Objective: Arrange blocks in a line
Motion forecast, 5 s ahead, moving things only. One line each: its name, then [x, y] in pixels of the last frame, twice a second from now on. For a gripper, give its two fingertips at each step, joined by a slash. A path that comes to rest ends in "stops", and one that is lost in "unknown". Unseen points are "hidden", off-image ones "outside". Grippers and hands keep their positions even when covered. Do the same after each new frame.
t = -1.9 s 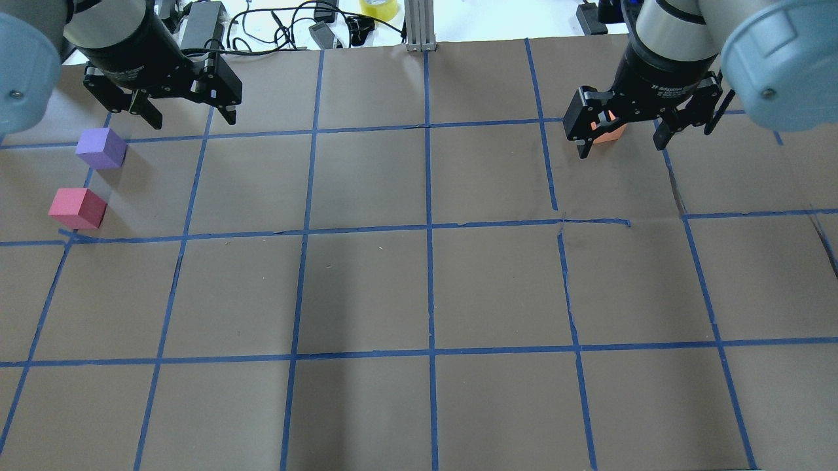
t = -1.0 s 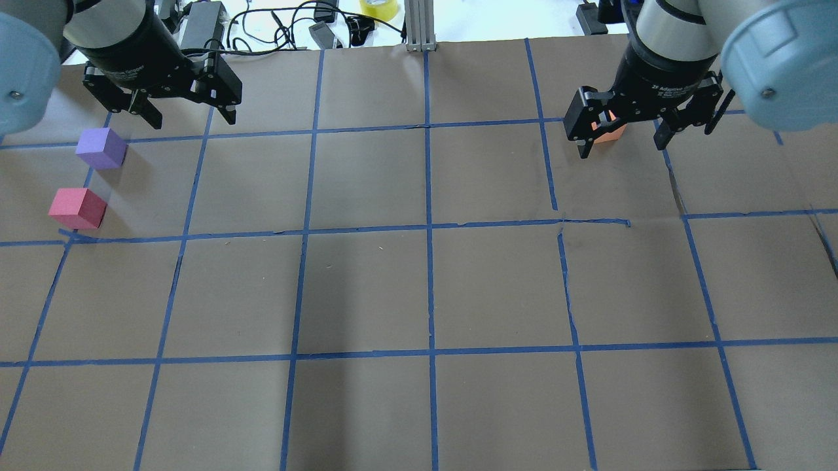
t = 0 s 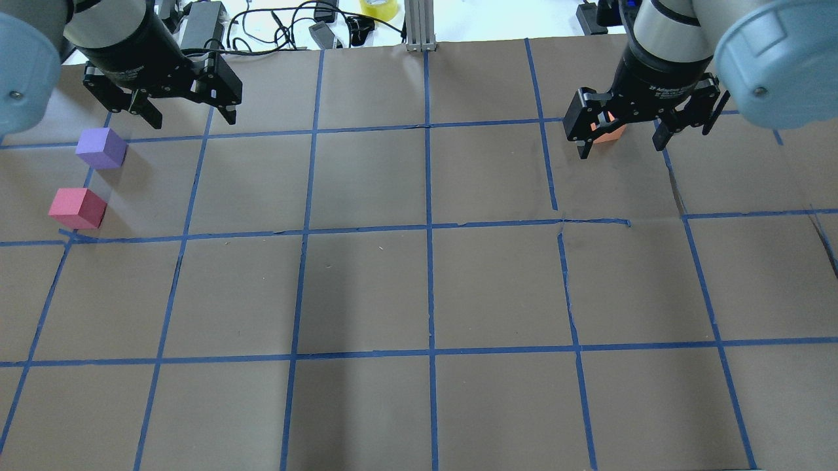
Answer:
orange block: [605, 122] [605, 122] [605, 122] [605, 122] [605, 122] [605, 122] [602, 123] [600, 119] [535, 109] [461, 125] [406, 150]
robot's right gripper: [586, 151]/[655, 144] [621, 138]/[688, 135] [631, 118]/[688, 109] [613, 110]/[660, 95] [598, 118]/[641, 105] [592, 116]/[633, 103] [584, 116]/[623, 107] [587, 107]/[612, 102] [527, 91]/[554, 88] [442, 108]/[468, 110] [396, 140]/[422, 142]

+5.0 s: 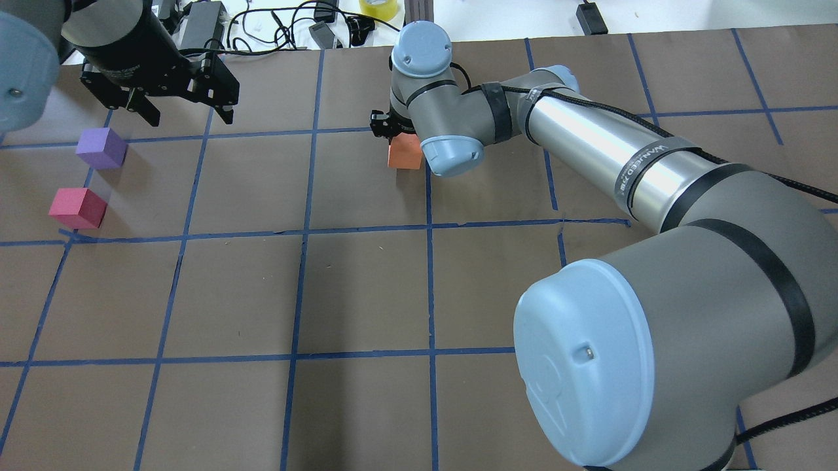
robot's left gripper: [162, 122]/[229, 119] [162, 123]/[229, 120] [175, 115]/[238, 112] [212, 111]/[266, 106] [247, 119]/[295, 114] [319, 114]/[364, 109] [379, 122]/[423, 117] [388, 136]/[430, 132] [389, 152]/[431, 149] [396, 154]/[427, 151] [385, 139]/[410, 137]
robot's right gripper: [396, 139]/[422, 142] [402, 141]/[431, 143] [399, 135]/[442, 139] [437, 128]/[486, 129] [502, 129]/[564, 124] [548, 134]/[615, 130] [573, 115]/[641, 113] [571, 105]/[641, 106] [578, 121]/[650, 123] [580, 142]/[652, 141] [580, 151]/[652, 149]

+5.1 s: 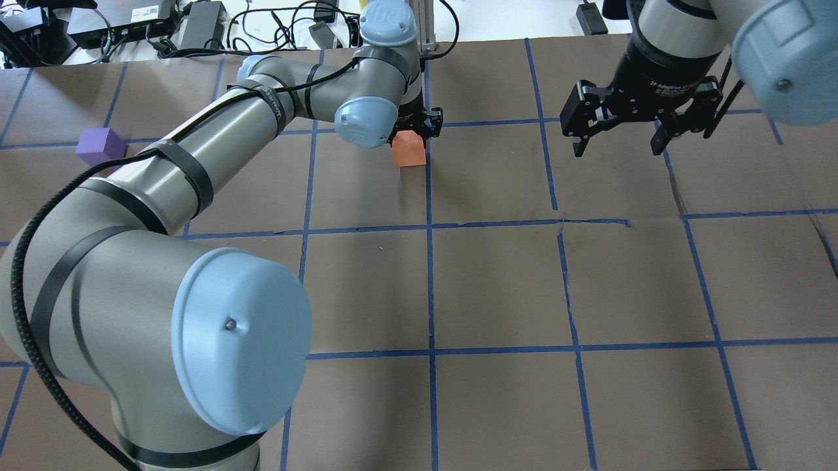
orange block: [409, 148] [282, 127] [156, 135] [84, 149] [74, 156] [74, 159] [66, 156] [66, 159] [75, 165] [84, 169] [90, 174]
robot's left gripper: [367, 132]/[393, 129] [268, 126]/[295, 121] [146, 132]/[175, 130] [65, 149]/[92, 149] [63, 154]/[89, 154] [67, 159]/[92, 159] [58, 154]/[83, 154] [58, 157]/[83, 159] [68, 164]/[93, 167] [77, 169]/[100, 171] [83, 174]/[107, 174]

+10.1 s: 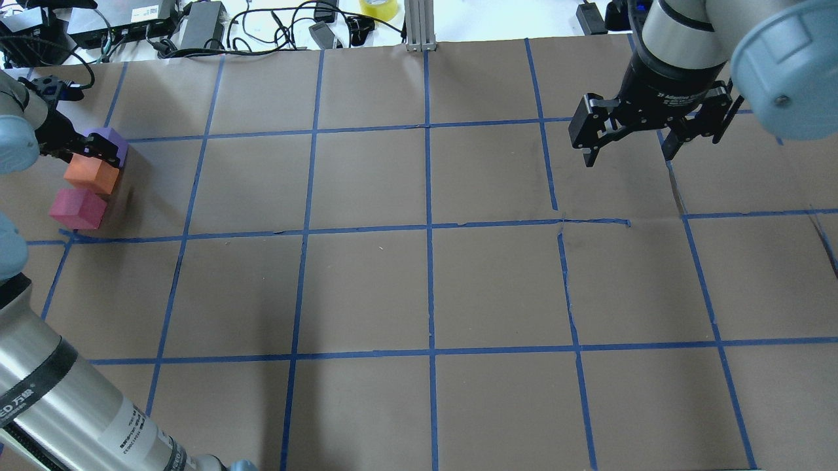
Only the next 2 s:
robot's left gripper: [76, 162]/[116, 164] [61, 136]/[105, 140] [8, 114]/[64, 116] [78, 83]/[144, 84] [178, 108]/[246, 107]

